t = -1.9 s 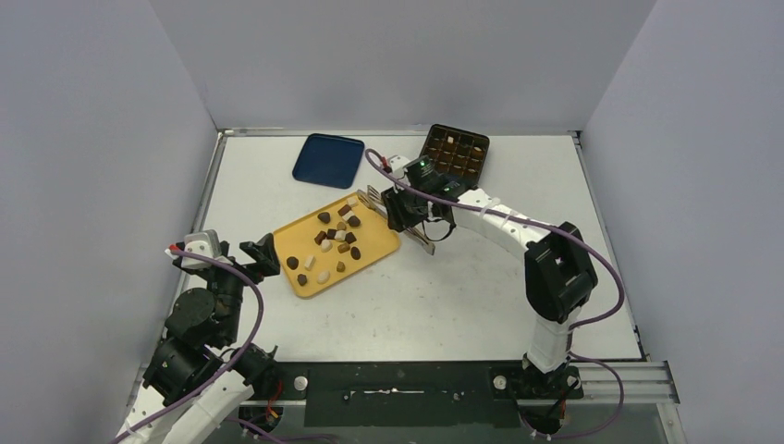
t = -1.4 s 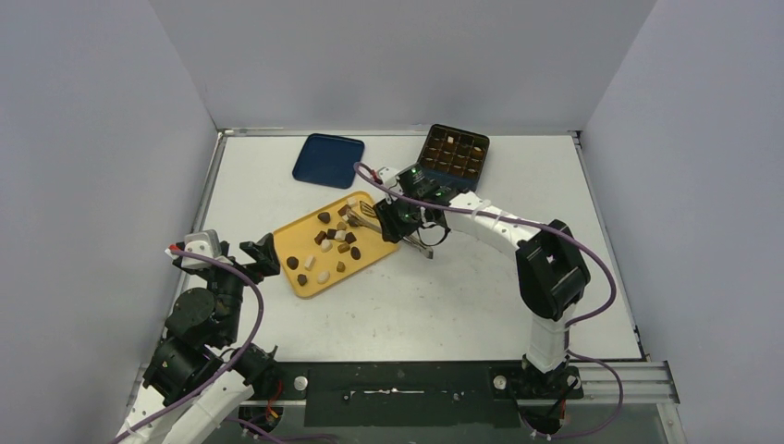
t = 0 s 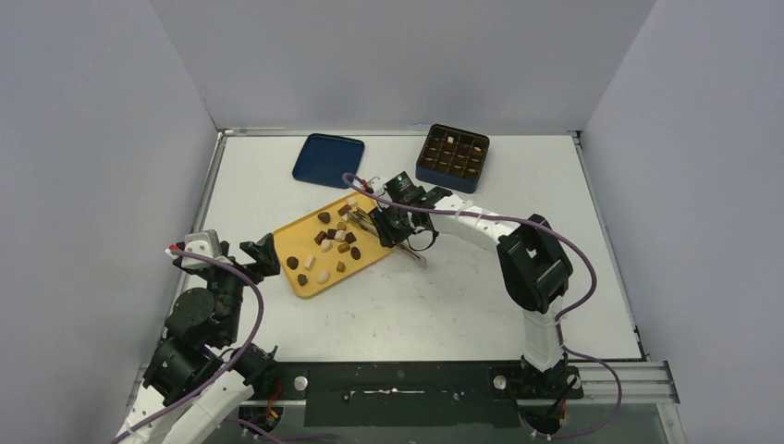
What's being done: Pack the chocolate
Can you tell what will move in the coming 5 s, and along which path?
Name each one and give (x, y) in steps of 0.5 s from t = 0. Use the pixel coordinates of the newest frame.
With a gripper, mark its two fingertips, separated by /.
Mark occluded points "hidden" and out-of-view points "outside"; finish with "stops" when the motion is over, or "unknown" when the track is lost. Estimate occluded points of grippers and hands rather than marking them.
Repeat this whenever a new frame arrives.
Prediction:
metal tongs: (386, 234) (404, 210) (434, 173) (451, 158) (452, 161) (452, 160) (450, 155) (445, 155) (415, 201) (396, 241) (385, 260)
dark round chocolate: (353, 215) (377, 179) (417, 141) (439, 129) (441, 134) hidden hidden hidden hidden hidden hidden
robot's left gripper: (229, 239)/(269, 232) (240, 237)/(280, 232) (253, 236)/(293, 233) (255, 236)/(295, 234) (255, 236)/(295, 234) (254, 236)/(294, 234) (254, 236)/(294, 234) (255, 236)/(295, 234) (254, 236)/(294, 234) (249, 236)/(289, 233) (243, 237)/(284, 233)
robot's right gripper: (386, 242)/(391, 237) (401, 213)/(408, 210) (439, 158)/(447, 156) (448, 163)/(456, 162) (448, 166)/(455, 165) (445, 163)/(455, 161) (446, 155)/(456, 153) (441, 155)/(452, 153) (401, 206)/(412, 201) (391, 252)/(400, 246) (380, 267)/(390, 261)

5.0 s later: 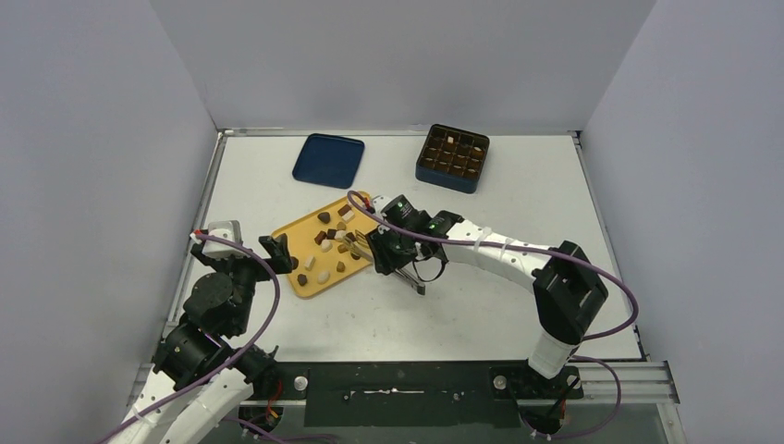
metal tongs: (385, 261) (384, 266) (383, 269) (384, 270) (390, 263) (422, 231) (454, 199) (485, 172) stops
dark oval chocolate: (355, 253) (355, 253) (355, 253) (355, 252) (362, 243) (400, 206) (439, 170) (477, 141) (479, 142) (483, 143) (480, 151)
robot's right gripper: (380, 268)/(390, 262) (380, 273)/(390, 267) (379, 277)/(389, 270) (381, 275)/(387, 271) (382, 269)/(388, 265) (400, 243)/(406, 240) (442, 202)/(449, 201) (481, 171)/(488, 172) stops

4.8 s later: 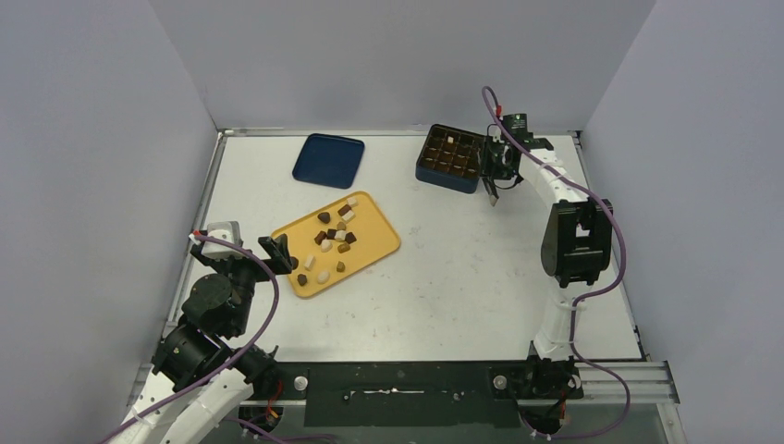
metal tongs: (488, 173) (488, 173) (455, 192) (422, 211) (399, 226) (390, 234) (381, 241) (373, 247) (372, 248) (371, 245) (370, 237)
white square chocolate: (341, 234) (341, 234) (341, 234) (341, 234) (341, 234) (341, 234) (341, 234) (340, 234) (339, 234) (336, 229) (333, 218)
robot's right gripper: (481, 175)/(489, 176) (481, 174)/(491, 176) (480, 171)/(490, 173) (434, 189)/(445, 187) (384, 238)/(392, 231) (380, 244)/(388, 237) (375, 249)/(384, 242) (370, 253)/(379, 245) (368, 253)/(376, 246) (368, 253)/(374, 247) (367, 244)/(373, 239)

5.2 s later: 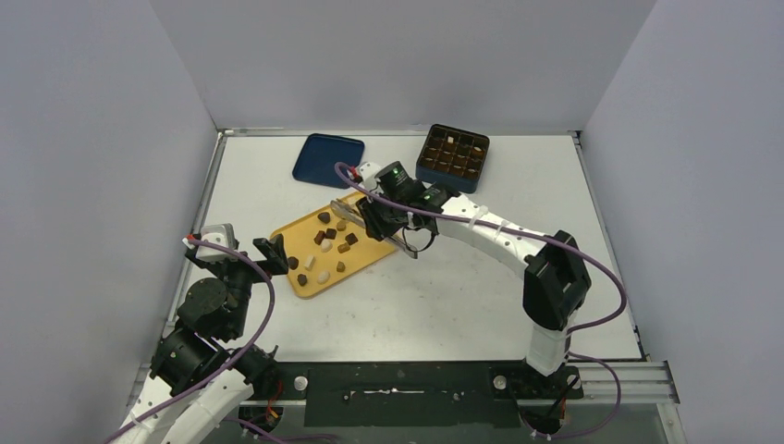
metal tongs: (374, 228) (447, 183) (478, 159) (478, 162) (477, 167) (465, 178) (435, 204) (404, 229) (383, 248) (381, 254) (380, 255)
white square chocolate: (338, 205) (429, 154) (467, 129) (467, 137) (465, 146) (464, 151) stops
robot's right gripper: (372, 232)/(377, 227) (440, 186)/(447, 185) (473, 160)/(481, 160) (470, 171)/(478, 171) (470, 168)/(480, 169) (469, 168)/(479, 169) (445, 177)/(455, 176) (394, 223)/(403, 219) (383, 258)/(392, 252) (380, 261)/(389, 255) (378, 264)/(387, 257)

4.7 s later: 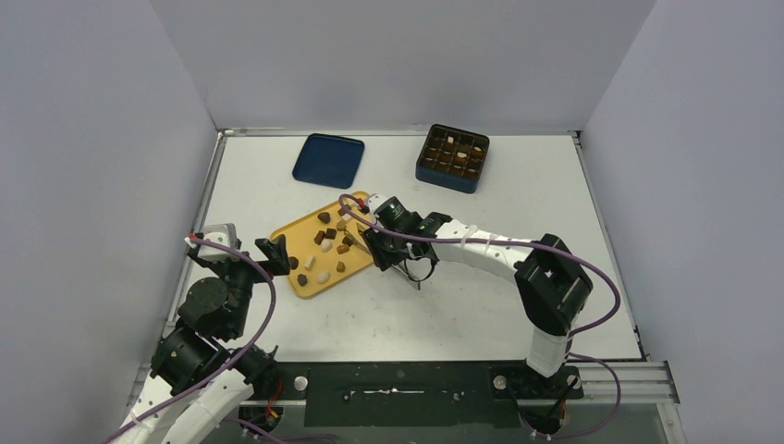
metal tongs: (381, 254) (380, 256) (382, 260) (384, 258) (378, 256) (375, 254) (376, 253) (399, 217) (451, 171) (464, 165) (463, 165)
dark square chocolate: (348, 240) (345, 243) (345, 243) (345, 242) (345, 241) (344, 238) (343, 233) (371, 190) (436, 138) (451, 134) (450, 136)
robot's left gripper: (242, 237)/(282, 233) (242, 237)/(282, 233) (242, 237)/(282, 233) (242, 237)/(282, 233) (242, 237)/(282, 233) (242, 237)/(283, 233) (243, 237)/(283, 233) (243, 237)/(283, 233) (255, 236)/(295, 234) (268, 236)/(308, 236) (268, 235)/(307, 236)
robot's right gripper: (379, 262)/(388, 255) (377, 264)/(387, 257) (380, 266)/(389, 259) (384, 266)/(393, 258) (379, 266)/(388, 257) (373, 260)/(381, 253) (375, 257)/(380, 252) (393, 223)/(399, 219) (447, 174)/(454, 172) (460, 165)/(467, 164) (458, 168)/(465, 168)

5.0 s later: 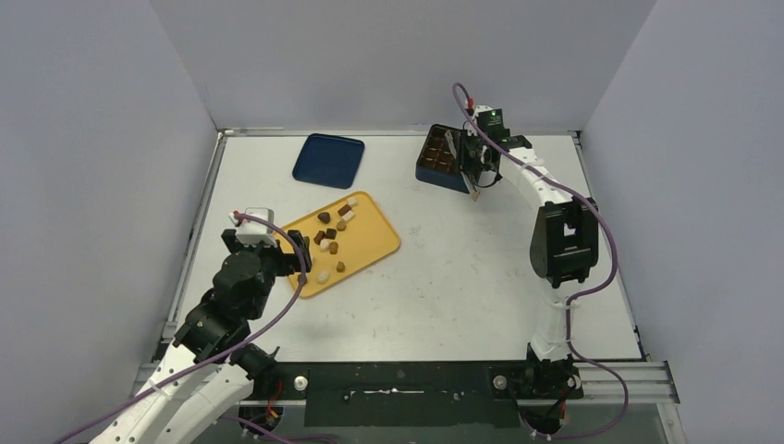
metal tongs: (463, 166) (462, 164) (463, 166) (449, 170) (408, 210) (386, 243) (380, 256) (377, 267) (380, 273) (384, 268) (393, 245)
small caramel chocolate: (341, 266) (341, 266) (341, 266) (341, 266) (341, 266) (341, 266) (341, 266) (341, 266) (341, 266) (346, 252) (360, 223)
robot's left gripper: (268, 235)/(307, 236) (267, 235)/(307, 236) (269, 235)/(308, 236) (265, 235)/(304, 236) (252, 235)/(292, 233) (242, 236)/(282, 232) stops
robot's right gripper: (458, 167)/(465, 167) (456, 166)/(464, 166) (457, 167)/(468, 167) (450, 170)/(461, 169) (400, 213)/(410, 209) (380, 248)/(388, 241) (374, 262)/(382, 253) (375, 276)/(381, 266) (378, 280)/(384, 271) (379, 280)/(383, 274) (392, 247)/(398, 243)

